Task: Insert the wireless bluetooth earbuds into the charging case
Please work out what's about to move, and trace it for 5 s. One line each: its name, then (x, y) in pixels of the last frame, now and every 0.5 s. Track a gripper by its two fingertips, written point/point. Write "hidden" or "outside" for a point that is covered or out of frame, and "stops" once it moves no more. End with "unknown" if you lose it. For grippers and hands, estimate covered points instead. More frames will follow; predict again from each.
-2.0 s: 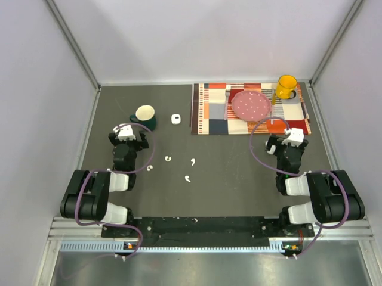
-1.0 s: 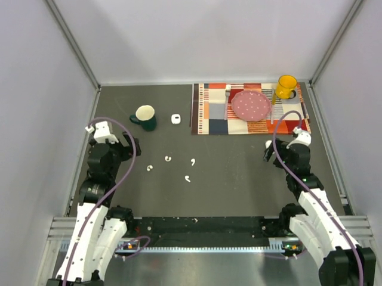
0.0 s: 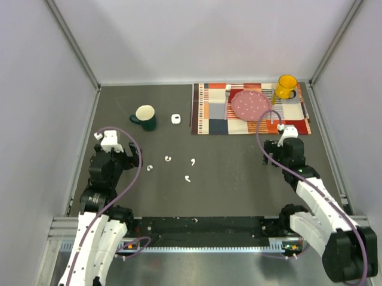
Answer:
white oval charging case: hidden (270, 147) (270, 147) hidden hidden hidden (248, 135) (239, 141) (232, 150) (227, 156) (225, 157)
robot's left gripper: (119, 150)/(140, 149) (120, 150)/(142, 150) (120, 150)/(142, 150) (120, 150)/(142, 150) (122, 150)/(143, 150) (122, 150)/(143, 150) (129, 152)/(149, 153) (148, 155)/(164, 159) (178, 155)/(190, 160) (199, 154)/(212, 157) (210, 154)/(222, 157)
robot's right gripper: (265, 155)/(285, 154) (266, 151)/(283, 150) (265, 151)/(281, 150) (265, 151)/(281, 150) (265, 150)/(277, 148) (266, 149)/(273, 147) (258, 139)/(265, 137) (235, 149)/(240, 144) (230, 161)/(234, 154) (227, 162)/(231, 155) (224, 163)/(228, 155)

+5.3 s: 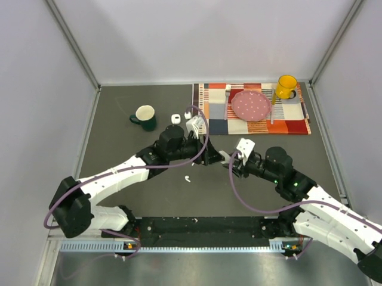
white oval charging case: (224, 157) (226, 157) (215, 152) (193, 148) (186, 149) (188, 149) stops
robot's left gripper: (216, 156)/(224, 158) (223, 158)/(226, 159) (216, 154)/(220, 156) (189, 147)/(193, 149) (183, 149)/(187, 153) (187, 149)/(191, 153) (189, 148)/(192, 153) (190, 149)/(193, 154) (190, 150)/(194, 154) stops
robot's right gripper: (224, 163)/(228, 156) (224, 162)/(228, 155) (221, 166)/(232, 149) (214, 148)/(228, 140) (201, 141)/(207, 147) (196, 139)/(197, 151) (193, 142)/(193, 153) (192, 145)/(192, 151) (193, 146)/(193, 152) (192, 149)/(193, 154) (193, 145)/(193, 151)

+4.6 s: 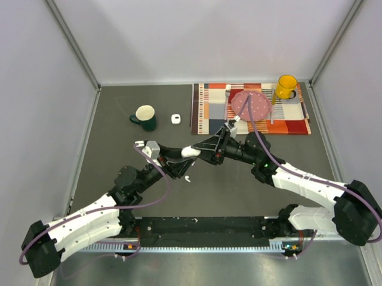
white oval charging case: (190, 152) (191, 150) (191, 150) (192, 149) (191, 149) (191, 150) (191, 150) (185, 154) (185, 163) (187, 167) (191, 171)
robot's left gripper: (191, 149)/(196, 156) (190, 148)/(195, 155) (190, 146)/(195, 153) (191, 146)/(195, 151) (194, 147)/(198, 152) (194, 147)/(198, 153) (194, 148)/(197, 152) (188, 151)/(191, 156) (190, 160)/(192, 167) (192, 165)/(194, 172) (196, 171)/(197, 178)
robot's right gripper: (192, 147)/(193, 152) (193, 145)/(193, 151) (194, 145)/(193, 151) (194, 144)/(193, 150) (193, 145)/(193, 151) (193, 146)/(193, 151) (193, 146)/(193, 151) (194, 145)/(197, 150) (194, 166)/(204, 154) (192, 171)/(203, 157) (195, 162)/(208, 150)

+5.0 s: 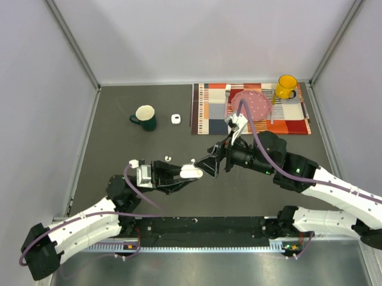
white oval charging case: (191, 172) (189, 168) (186, 163) (185, 161) (184, 160) stops
robot's left gripper: (196, 171)/(197, 178) (193, 166)/(195, 173) (190, 162)/(192, 169) (190, 160)/(192, 167) (189, 158)/(191, 165) stops
robot's right gripper: (195, 162)/(208, 150) (199, 162)/(211, 149) (192, 164)/(202, 155) (190, 162)/(194, 160) (186, 161)/(187, 162) (186, 160)/(187, 160) stops

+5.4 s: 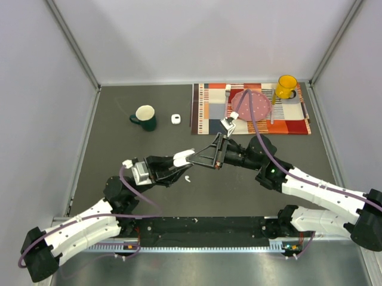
white oval charging case: (184, 158) (179, 157) (162, 152) (147, 152) (163, 154) (168, 148) (144, 141) (139, 142) (135, 141) stops
robot's left gripper: (189, 156)/(192, 162) (185, 155)/(189, 162) (167, 148)/(171, 153) (150, 151)/(155, 154) (160, 158)/(165, 162) (170, 144)/(174, 149) (147, 141)/(151, 144) (141, 142)/(146, 144) (135, 140)/(141, 142) stops
robot's right gripper: (188, 159)/(188, 159) (187, 160)/(192, 163) (197, 156)/(205, 156) (190, 161)/(204, 161) (191, 160)/(205, 161) (204, 157)/(217, 157) (194, 160)/(203, 157) (171, 161)/(177, 157) (162, 163)/(165, 159) stops

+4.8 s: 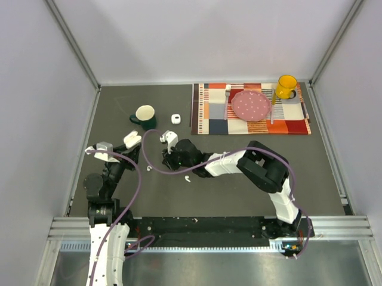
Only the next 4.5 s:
white oval charging case: (133, 140) (133, 140) (133, 141) (133, 141) (133, 141) (133, 141) (136, 141) (145, 144) (156, 152) (165, 162)
white clip earbud: hidden hidden hidden (168, 159) hidden hidden hidden (186, 142) (197, 155) (201, 168)
robot's left gripper: (135, 141)/(140, 142) (135, 141)/(140, 143) (135, 142)/(140, 144) (136, 142)/(141, 144) (135, 142)/(140, 144) (135, 142)/(140, 144) (135, 142)/(140, 143) (147, 143)/(152, 147) (160, 151)/(162, 157) (169, 162)/(171, 168)
robot's right gripper: (162, 162)/(165, 159) (165, 162)/(168, 160) (165, 158)/(168, 156) (166, 159)/(168, 157) (165, 159)/(168, 157) (166, 158)/(169, 155) (169, 156)/(170, 156) (187, 135)/(187, 135) (203, 158)/(203, 158) (204, 167)/(204, 167)

